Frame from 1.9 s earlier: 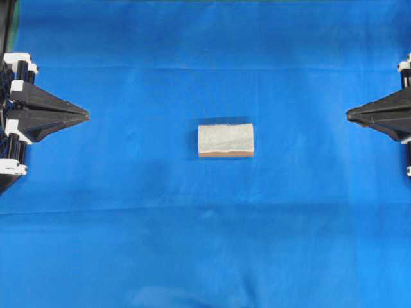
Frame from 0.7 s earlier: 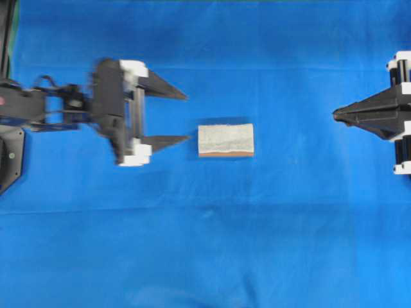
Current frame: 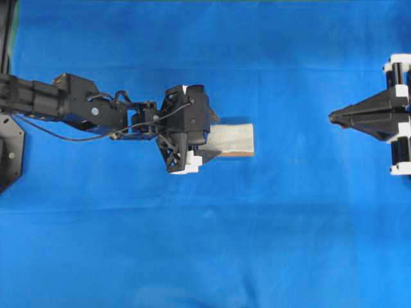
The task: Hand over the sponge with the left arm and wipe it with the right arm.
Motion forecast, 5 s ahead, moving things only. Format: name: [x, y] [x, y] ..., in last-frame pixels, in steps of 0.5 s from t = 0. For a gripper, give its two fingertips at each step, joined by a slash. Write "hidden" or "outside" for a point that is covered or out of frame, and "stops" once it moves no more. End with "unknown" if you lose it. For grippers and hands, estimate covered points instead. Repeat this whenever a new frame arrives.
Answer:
white and orange sponge: [226, 140] [227, 141] [225, 133] [223, 125] [221, 126] [219, 127] [217, 126] [214, 126] [215, 125] [216, 124] [219, 123]
robot's left gripper: [220, 117]/[222, 158] [220, 124]/[221, 156] [221, 127]/[221, 146] [218, 116]/[219, 138] [216, 118]/[217, 140] [215, 118]/[216, 141] [214, 120]/[215, 139] [214, 120]/[215, 139] [214, 122]/[214, 137] [206, 106]/[207, 152] [158, 105]/[155, 155]
robot's right gripper: [335, 126]/[335, 111] [335, 126]/[334, 112] [334, 127]/[334, 112] [334, 126]/[333, 111] [322, 125]/[321, 111] [262, 142]/[261, 105] [226, 148]/[228, 100] [220, 146]/[222, 100] [222, 133]/[222, 113] [225, 132]/[225, 111] [229, 131]/[230, 111]

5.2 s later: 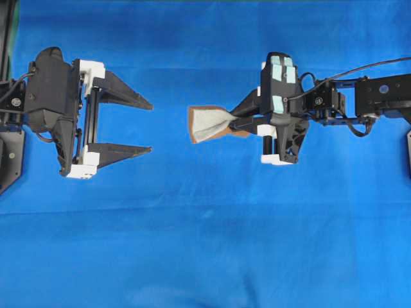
white and orange sponge: [220, 123] [223, 137] [222, 148] [233, 102] [232, 107] [229, 152] [232, 147] [237, 101] [236, 101] [234, 113] [232, 120]
robot's right gripper: [229, 131]/[230, 111] [231, 146]/[232, 127] [230, 158]/[231, 142] [240, 108]/[243, 91] [241, 107]/[244, 90] [238, 182]/[238, 165] [237, 156]/[238, 139] [245, 98]/[248, 82] [237, 173]/[236, 155] [237, 177]/[237, 159] [239, 124]/[241, 108]

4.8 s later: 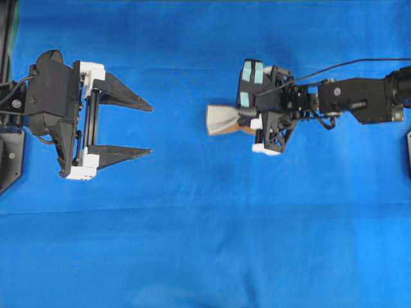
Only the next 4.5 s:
robot's left gripper: [152, 105]/[149, 156] [152, 105]/[149, 156] [152, 105]/[149, 156] [153, 104]/[150, 155] [153, 105]/[149, 155] [153, 103]/[150, 155] [116, 89]/[111, 145] [64, 89]/[58, 145] [50, 99]/[43, 151] [52, 102]/[46, 153]
robot's right gripper: [239, 125]/[242, 108] [239, 129]/[240, 112] [238, 130]/[240, 113] [236, 140]/[240, 100] [243, 126]/[249, 79] [251, 131]/[255, 81] [288, 129]/[292, 75] [360, 131]/[362, 76] [372, 143]/[372, 94] [372, 143]/[372, 94]

